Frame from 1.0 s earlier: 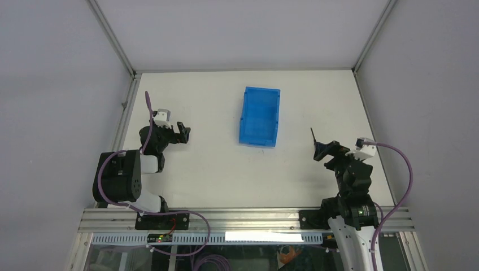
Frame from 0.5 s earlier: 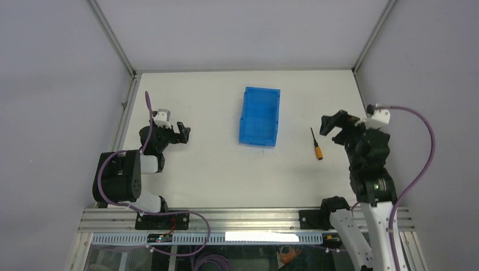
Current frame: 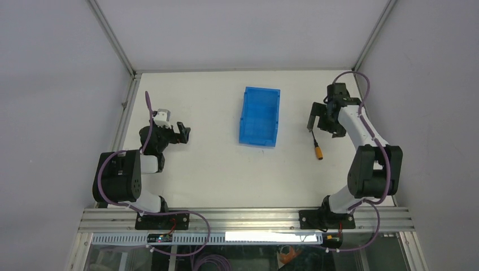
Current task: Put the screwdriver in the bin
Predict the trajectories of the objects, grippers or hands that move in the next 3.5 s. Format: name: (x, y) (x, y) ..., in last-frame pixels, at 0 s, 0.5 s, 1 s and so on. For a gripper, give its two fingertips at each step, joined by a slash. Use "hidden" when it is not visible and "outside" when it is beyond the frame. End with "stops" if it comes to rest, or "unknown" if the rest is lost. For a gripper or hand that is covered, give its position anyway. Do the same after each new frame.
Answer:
orange-handled screwdriver: (317, 144) (317, 144) (322, 128) (288, 100) (258, 117) (259, 124) stops
robot's right gripper: (311, 130)/(332, 135) (314, 149)/(318, 150) (321, 133)/(322, 134) (281, 97)/(283, 98) (258, 124)/(260, 124) (256, 126)/(264, 126) (251, 106)/(272, 107) (278, 108)/(302, 107)

